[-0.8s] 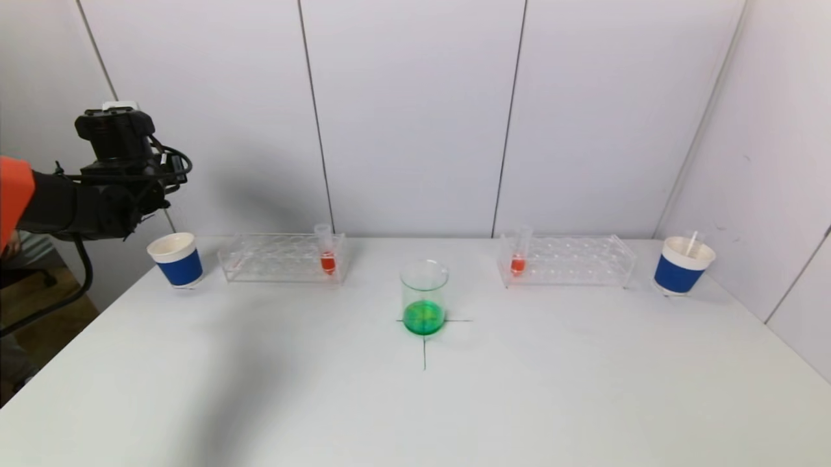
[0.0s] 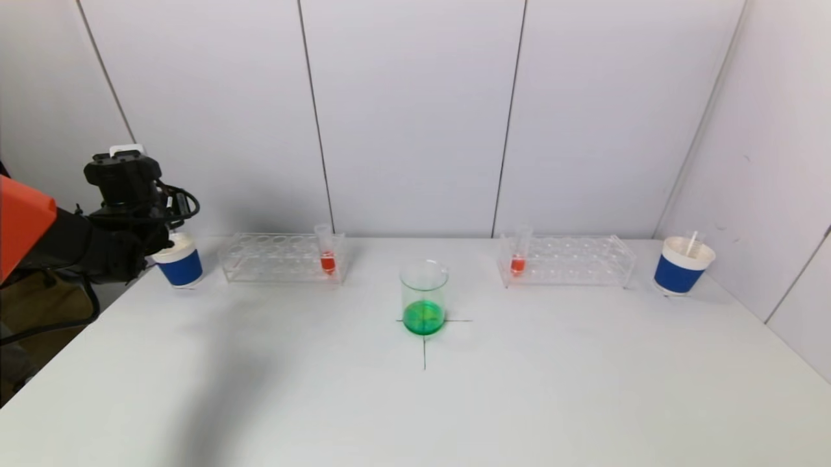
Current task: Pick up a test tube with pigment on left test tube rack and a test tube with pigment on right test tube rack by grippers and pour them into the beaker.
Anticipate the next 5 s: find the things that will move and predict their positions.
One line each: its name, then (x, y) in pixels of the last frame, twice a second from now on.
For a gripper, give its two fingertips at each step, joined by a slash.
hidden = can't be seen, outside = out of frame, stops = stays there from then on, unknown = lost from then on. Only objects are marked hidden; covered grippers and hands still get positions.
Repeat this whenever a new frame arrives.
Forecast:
clear test tube: (169, 224) (174, 238) (178, 246) hidden hidden hidden hidden hidden (180, 253) hidden hidden
robot's left gripper: (143, 194)/(157, 191) (147, 207)/(161, 204) (151, 214)/(165, 211) (152, 220)/(165, 217) (152, 223)/(165, 219) (154, 223)/(167, 219) (139, 226)/(178, 216) (130, 225)/(187, 212) (161, 192)/(216, 183) (218, 164)/(274, 158) (187, 164)/(253, 159)

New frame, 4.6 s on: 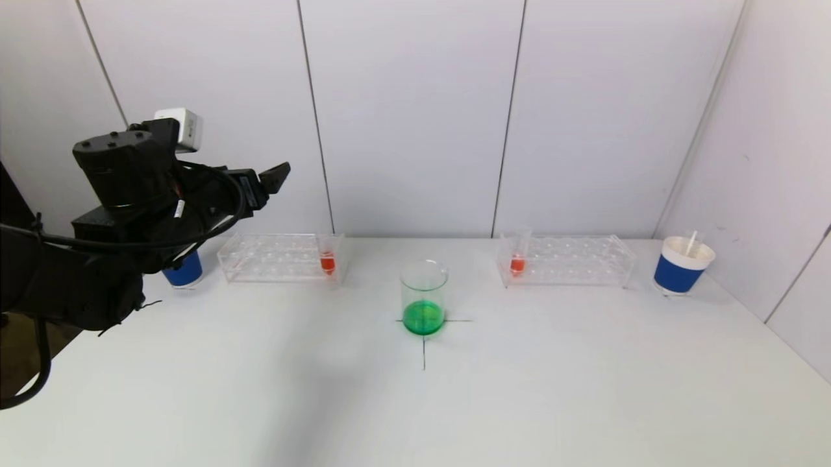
robot's left gripper: (221, 162)/(278, 157) (169, 167)/(238, 162) (31, 215)/(119, 213) outside outside outside/(51, 449) outside outside outside stops

